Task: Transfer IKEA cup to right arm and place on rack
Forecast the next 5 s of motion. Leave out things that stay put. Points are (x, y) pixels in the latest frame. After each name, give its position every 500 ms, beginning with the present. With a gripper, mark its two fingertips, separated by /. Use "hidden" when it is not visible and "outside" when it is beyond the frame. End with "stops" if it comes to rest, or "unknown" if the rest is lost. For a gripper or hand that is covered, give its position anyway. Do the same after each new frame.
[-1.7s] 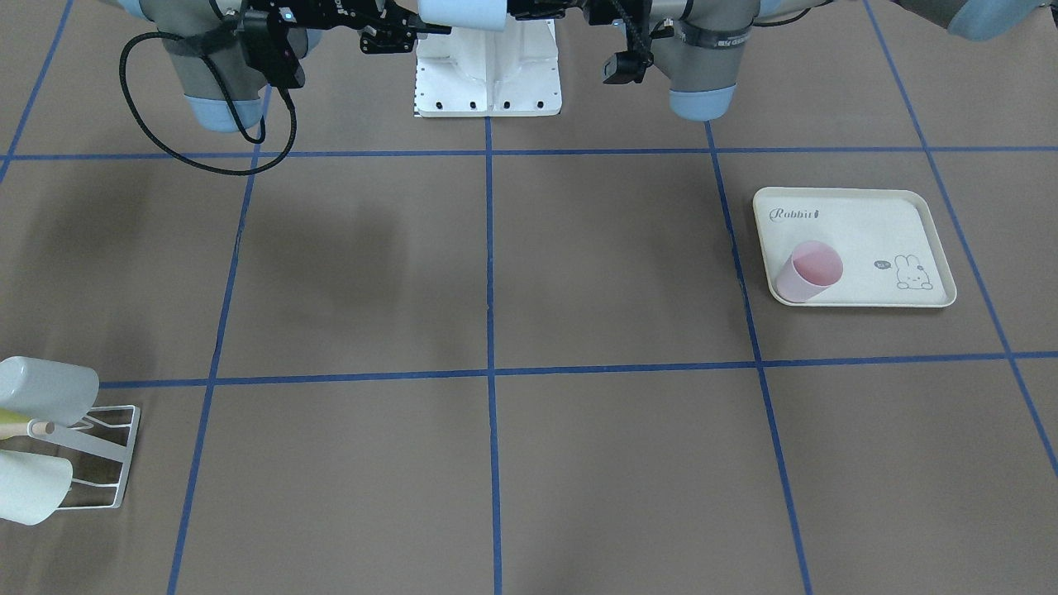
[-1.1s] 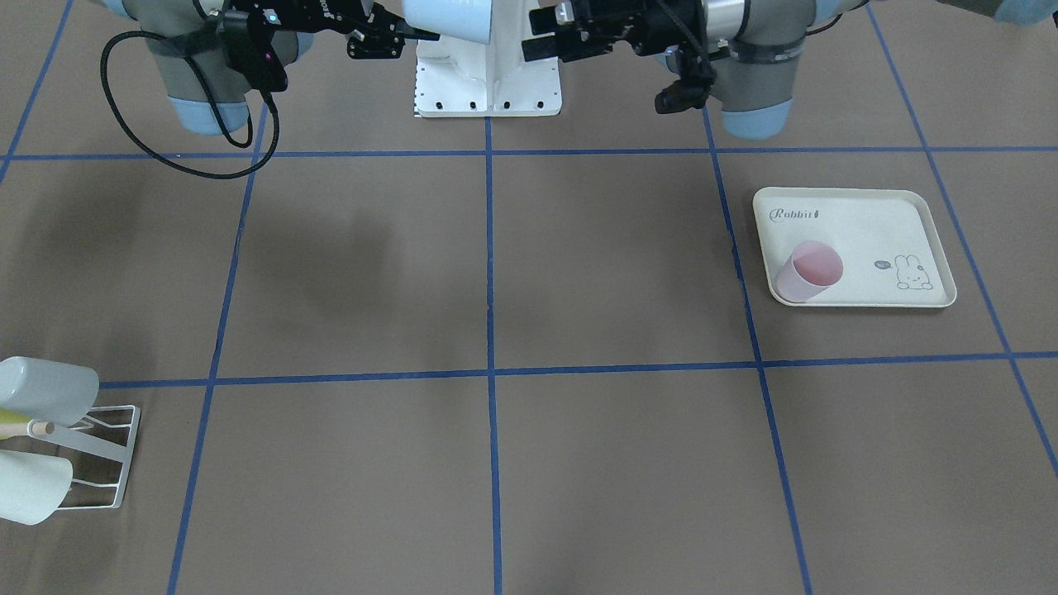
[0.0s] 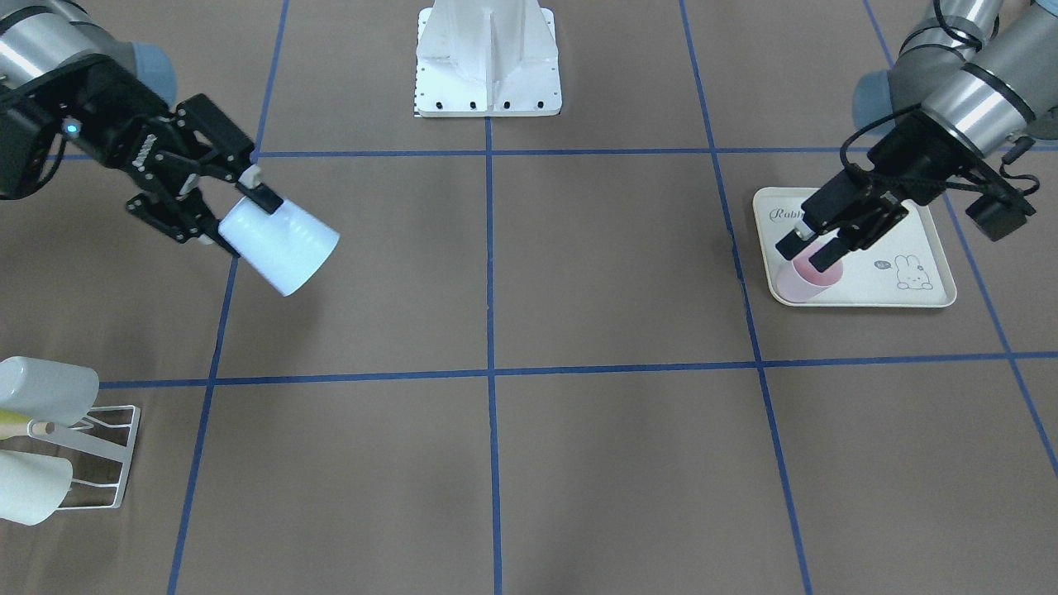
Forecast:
light blue cup: (278, 245) (134, 313) (0, 377) hidden hidden hidden hidden hidden hidden hidden hidden
robot's left gripper: (814, 267)/(783, 254) (886, 286)/(840, 282) (909, 274)/(860, 276) (910, 271)/(862, 274) (912, 273)/(864, 276) (912, 272)/(863, 277) (911, 272)/(863, 277) (911, 272)/(862, 276) (911, 272)/(863, 276) (915, 270)/(867, 275) (903, 265)/(854, 271)
robot's right gripper: (275, 214)/(245, 252) (103, 303)/(47, 329) outside outside outside outside outside outside outside outside outside

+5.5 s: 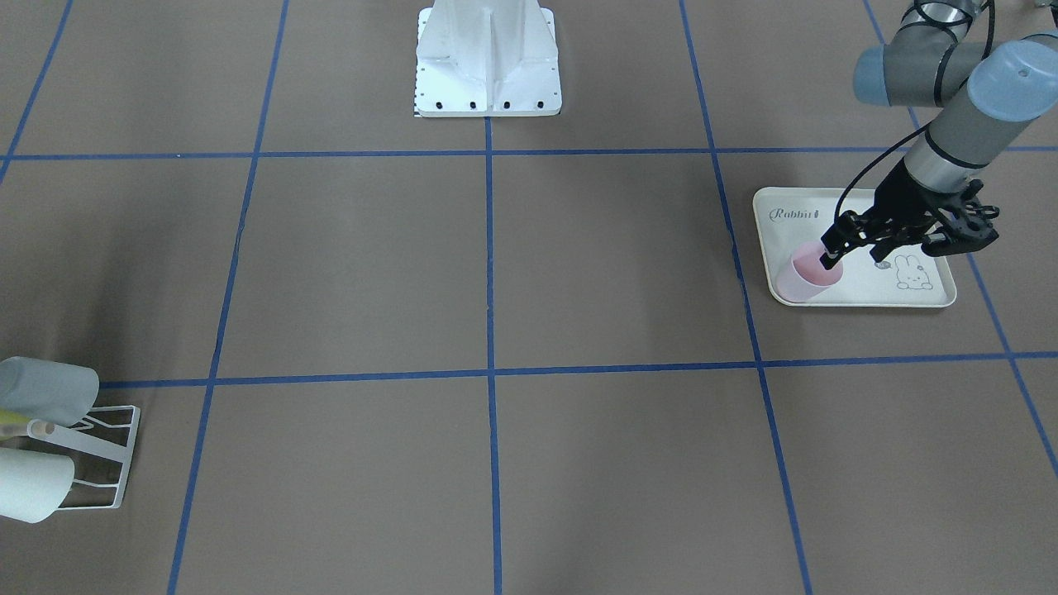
pink cup: (808, 273) (807, 270) (806, 267) (771, 248) (703, 212) (636, 176) (584, 126) (533, 76) (481, 27) (474, 16) (468, 7)
robot's left gripper: (872, 258)/(825, 264) (855, 259)/(816, 264) (834, 262)/(820, 264) (823, 251)/(821, 251) (792, 222)/(790, 222) (662, 175)/(661, 175) (595, 140)/(594, 139) (534, 69)/(534, 68) (500, 30)/(500, 29) (492, 19)/(492, 19) (485, 3)/(485, 2)
robot's right gripper: outside outside outside (35, 377)/outside (199, 315)/(130, 325) (346, 198)/(287, 211) (385, 113)/(353, 154) (390, 46)/(375, 109) outside/(413, 65) outside/(437, 38) outside/(445, 36)

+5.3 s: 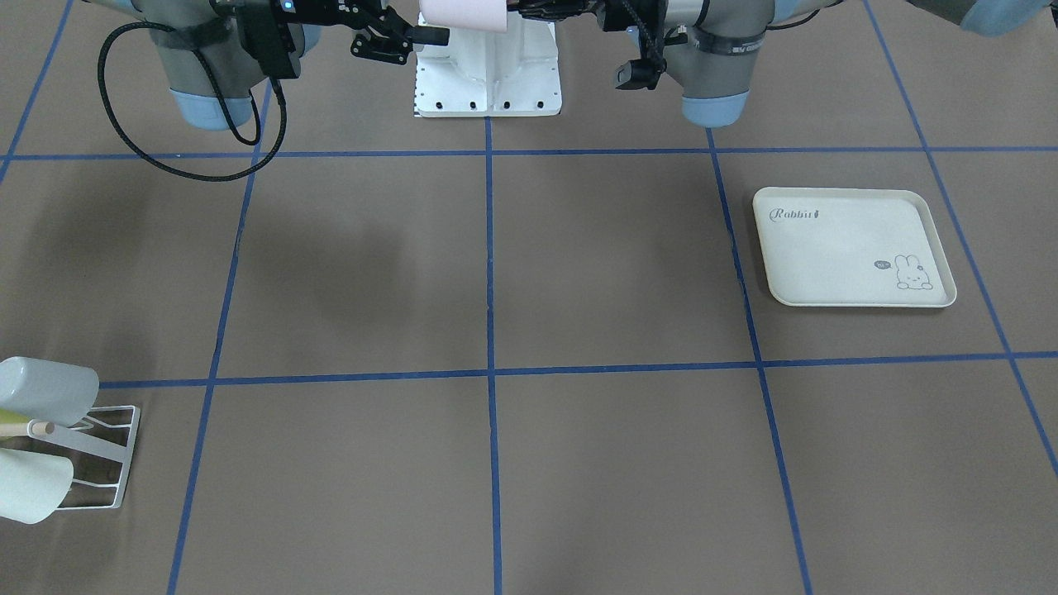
pink cup: (465, 2) (464, 2) (463, 2) (388, 96) (292, 216) (197, 336) hidden hidden hidden hidden hidden
robot's left gripper: (483, 1)/(483, 0) outside (486, 4)/outside (536, 47)/(547, 20) (631, 165)/(631, 139) (724, 258)/(698, 246) (812, 292)/(765, 291) (847, 291)/(796, 291) (857, 288)/(806, 290) stops
robot's right gripper: outside/(447, 36) outside/(458, 27) outside/(463, 20) outside/(444, 55) (381, 159)/(360, 204) (224, 314)/(176, 336) outside outside outside outside outside

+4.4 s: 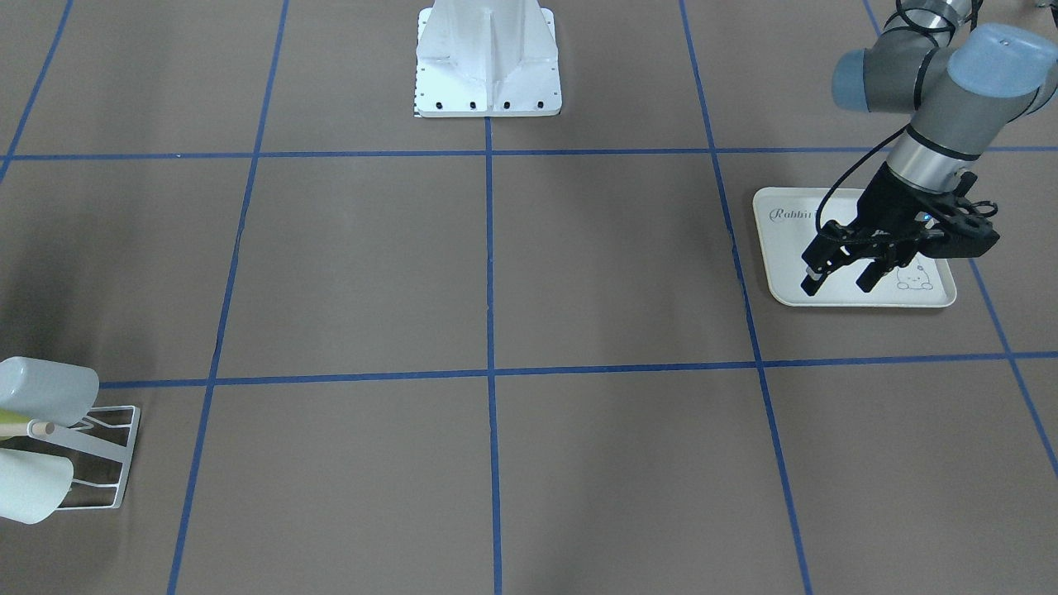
robot's left gripper: (859, 288)/(807, 290) (857, 288)/(806, 290) (857, 289)/(806, 291) (856, 289)/(805, 291) (864, 290)/(812, 291) (934, 275)/(872, 274) (1006, 238)/(942, 231) outside/(1016, 197) outside/(1028, 180) outside/(1053, 177) outside

